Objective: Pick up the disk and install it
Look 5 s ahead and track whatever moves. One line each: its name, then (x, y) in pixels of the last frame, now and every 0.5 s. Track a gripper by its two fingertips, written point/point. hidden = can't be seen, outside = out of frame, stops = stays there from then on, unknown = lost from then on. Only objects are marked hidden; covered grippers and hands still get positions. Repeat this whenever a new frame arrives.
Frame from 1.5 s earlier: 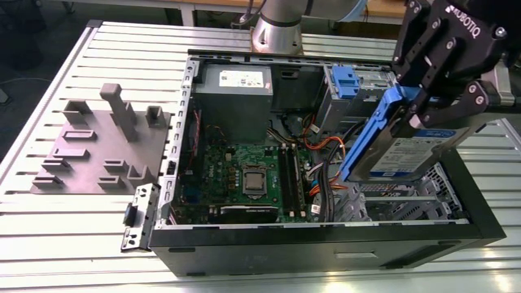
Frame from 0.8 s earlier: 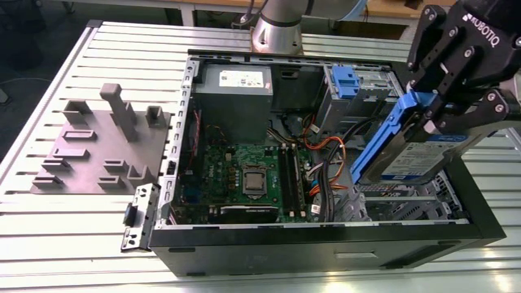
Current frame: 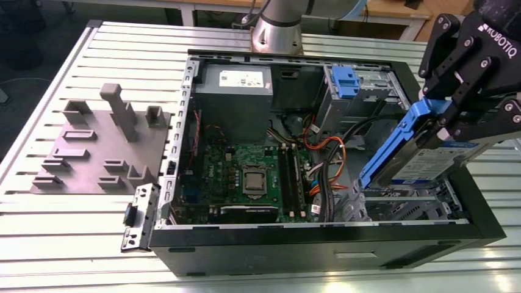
hard disk in blue caddy: (432, 148) (431, 150) (430, 152) (429, 154) (428, 156) (428, 157) (428, 157) (427, 158) (388, 198) (384, 203) (381, 206)
gripper: (415, 122)/(424, 143) (417, 125)/(426, 145) (415, 127)/(424, 148) (414, 130)/(423, 150) (414, 133)/(423, 153) (414, 134)/(422, 154) (413, 135)/(422, 155) (413, 135)/(422, 155) (411, 136)/(421, 159) (407, 140)/(417, 166) (403, 145)/(413, 170)

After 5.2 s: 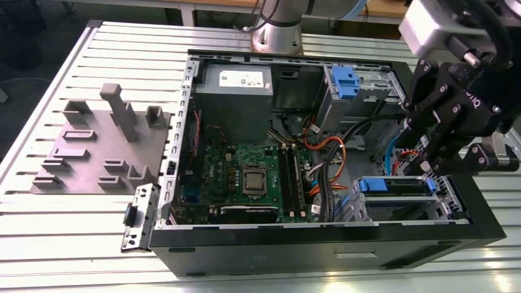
gripper: (402, 147)/(411, 172) (399, 156)/(406, 173) (399, 168)/(399, 169) (395, 172)/(395, 172) (392, 176)/(392, 176) (389, 179)/(389, 180) (387, 181)/(388, 181) (387, 181)/(387, 182) (387, 181)/(387, 182) (389, 181)/(389, 182) (391, 181)/(391, 182)

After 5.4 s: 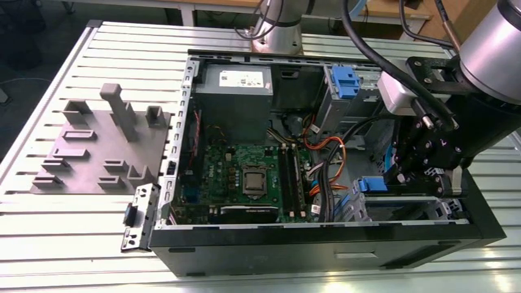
gripper: (391, 181)/(391, 182) (391, 181)/(392, 182) (396, 181)/(396, 182) (407, 181)/(407, 181) (410, 178)/(411, 178) (411, 177)/(411, 177) (411, 176)/(411, 177) (410, 176)/(411, 177) (412, 176)/(413, 177) (417, 176)/(417, 176) (417, 176)/(417, 176)

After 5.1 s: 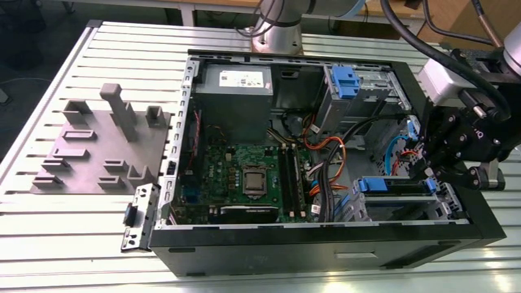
gripper: (417, 175)/(417, 176) (414, 168)/(414, 168) (415, 163)/(415, 164) (419, 163)/(419, 164) (419, 163)/(420, 164) (421, 163)/(421, 164) (424, 162)/(424, 162) (421, 154)/(422, 155) (421, 154)/(422, 154) (425, 153)/(425, 154) (425, 152)/(426, 155)

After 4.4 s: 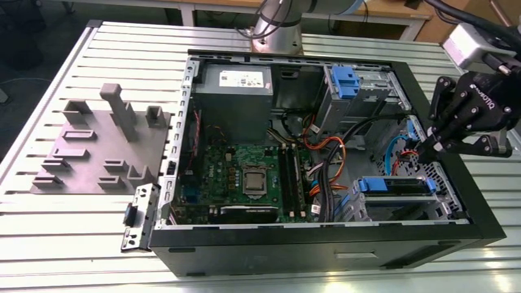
gripper: (425, 153)/(425, 154) (425, 153)/(425, 154) (425, 150)/(429, 158) (426, 151)/(430, 159) (425, 154)/(430, 162) (426, 157)/(430, 165) (425, 157)/(430, 165) (426, 156)/(431, 164) (425, 154)/(432, 166) (424, 153)/(432, 165) (423, 150)/(430, 162)

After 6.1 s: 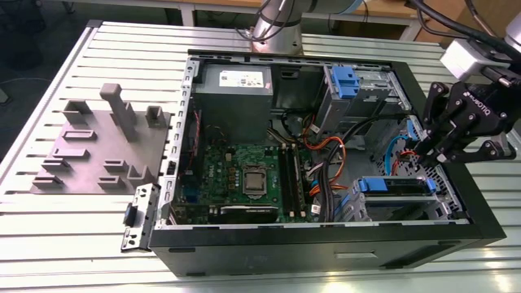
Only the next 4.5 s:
gripper: (421, 154)/(429, 166) (424, 159)/(427, 163) (424, 160)/(427, 164) (419, 162)/(422, 165) (418, 163)/(421, 166) (415, 164)/(417, 167) (415, 167)/(418, 171) (413, 169)/(416, 173) stops

